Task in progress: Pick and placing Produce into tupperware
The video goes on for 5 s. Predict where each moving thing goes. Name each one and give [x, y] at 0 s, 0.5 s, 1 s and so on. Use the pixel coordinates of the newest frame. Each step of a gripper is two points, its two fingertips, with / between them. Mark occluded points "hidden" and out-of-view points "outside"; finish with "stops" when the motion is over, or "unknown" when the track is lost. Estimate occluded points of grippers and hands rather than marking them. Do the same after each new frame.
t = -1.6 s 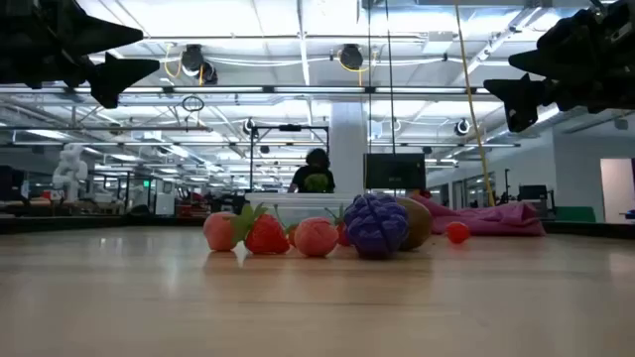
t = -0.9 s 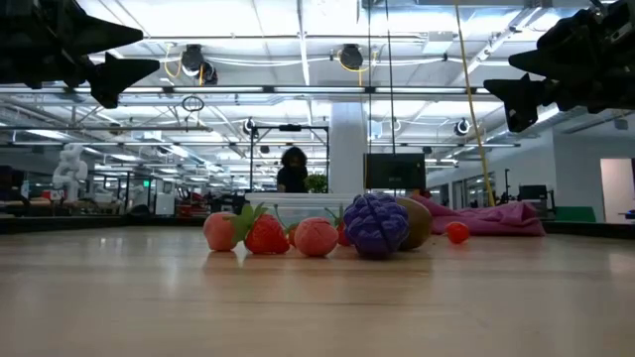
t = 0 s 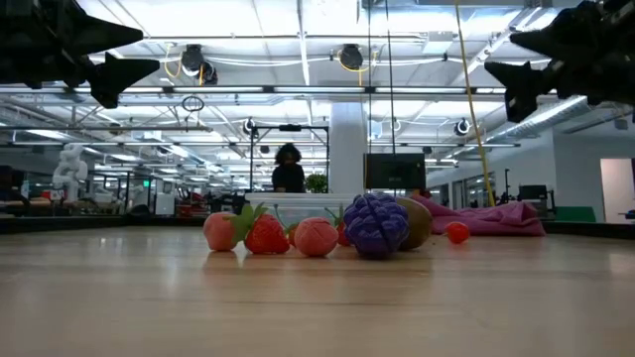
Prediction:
robot's left gripper: [162, 66]/[146, 38] [162, 66]/[146, 39] [161, 65]/[143, 31] [151, 22]/outside [134, 72]/[124, 47] [143, 94]/[137, 80] [150, 102]/[151, 95] [152, 106]/[154, 101] stops
robot's right gripper: [509, 51]/[488, 77] outside/[501, 13] outside/[497, 17] outside [368, 15]/[366, 35] [436, 89]/[434, 103] [471, 148]/[470, 158] [470, 185]/[471, 195] [470, 205]/[470, 215] [460, 218]/[459, 226] [451, 216]/[452, 224]

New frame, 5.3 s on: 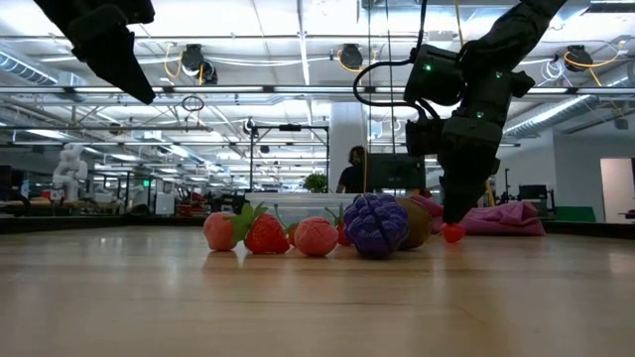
robot's right gripper: [451, 216]/[451, 224] [454, 216]/[454, 224] [457, 229]/[457, 235] [455, 230]/[455, 234] [454, 231]/[454, 234] [454, 229]/[455, 234] [451, 228]/[451, 234] [454, 230]/[454, 234] [453, 230]/[453, 234] [450, 230]/[451, 233] [446, 229]/[447, 232]

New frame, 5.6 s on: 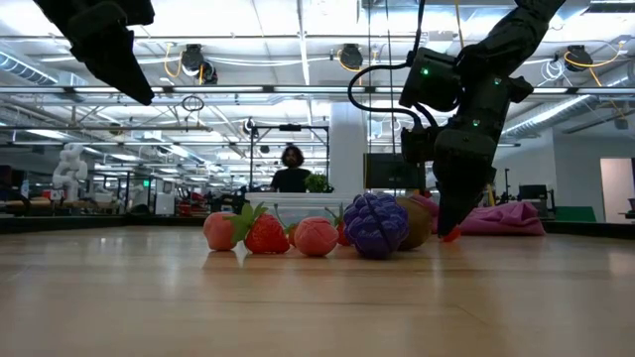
small red cherry: [449, 231] [418, 202] [387, 172] [356, 143] [351, 167] [345, 190] [341, 210] [344, 215] [345, 218] hidden hidden
robot's right gripper: [446, 229]/[447, 232] [430, 203]/[431, 207] [396, 156]/[397, 162] [351, 143]/[352, 148] [337, 196]/[338, 198] [338, 198]/[339, 200] [345, 204]/[345, 206] [344, 205]/[345, 207] [346, 206]/[347, 208] [350, 214]/[351, 216] [343, 210]/[344, 213]

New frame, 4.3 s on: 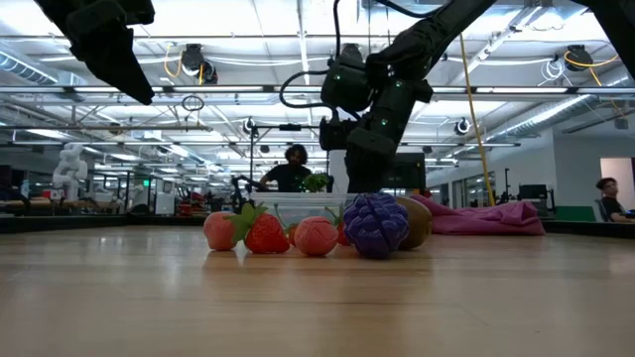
pink toy peach: [222, 231] [222, 231] [222, 231] [222, 231] [222, 231] [222, 231] [222, 231] [221, 231] [224, 231] [212, 193] [198, 140]
robot's left gripper: [152, 106]/[155, 100] [152, 106]/[155, 100] [152, 106]/[155, 100] [164, 115]/[161, 96] [188, 190]/[164, 176] [234, 213]/[220, 207] [234, 240]/[221, 237] [238, 243]/[228, 242] [233, 244]/[228, 243] [226, 236]/[221, 236] [206, 150]/[204, 148]
robot's right gripper: [353, 215]/[354, 217] [347, 212]/[348, 215] [329, 191]/[331, 194] [347, 79]/[346, 89] [361, 48]/[359, 62] [360, 51]/[358, 63] [358, 49]/[356, 61] [350, 42]/[349, 55] [349, 40]/[347, 53] [345, 46]/[346, 56] [362, 58]/[366, 59]

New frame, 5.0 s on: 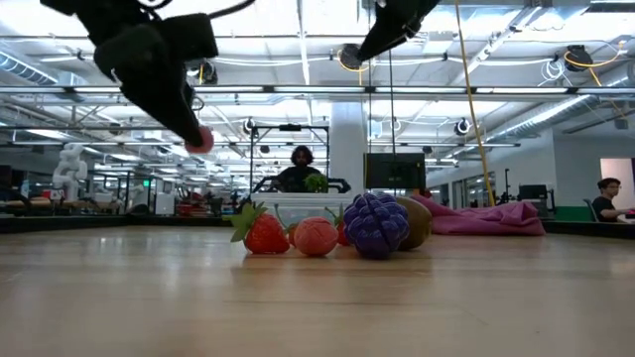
pink toy peach: [198, 140] [252, 157] [296, 178] [301, 203] [301, 207] [302, 212] [302, 221] stops
robot's left gripper: [206, 150]/[204, 148] [256, 128]/[254, 127] [305, 187]/[304, 187] [308, 205]/[308, 204] [311, 207]/[311, 206] [315, 205]/[317, 204] [310, 221]/[312, 221] [309, 221]/[311, 221] [311, 208]/[314, 207] [277, 129]/[277, 117] [259, 193]/[247, 183]
robot's right gripper: [362, 58]/[366, 59] [399, 66]/[406, 68] [406, 81]/[412, 82] [415, 106]/[420, 105] [410, 104]/[415, 104] stops

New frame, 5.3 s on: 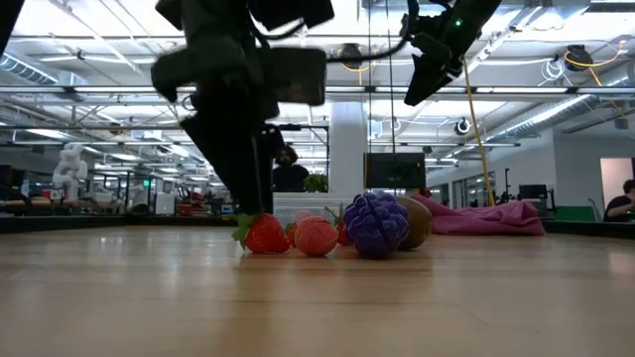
large red strawberry: [263, 232] [264, 232] [265, 231] [259, 222] [257, 104] [275, 141] [292, 180] [291, 202] [288, 206] [285, 213] [285, 215]
robot's left gripper: [267, 219]/[255, 215] [274, 242]/[264, 244] [273, 242]/[267, 243] [268, 233]/[263, 233] [264, 117]/[263, 113] [279, 142]/[279, 139] [296, 188]/[295, 185] [294, 200]/[293, 198] [289, 205]/[290, 202] [289, 210]/[289, 208] [288, 212]/[288, 209]

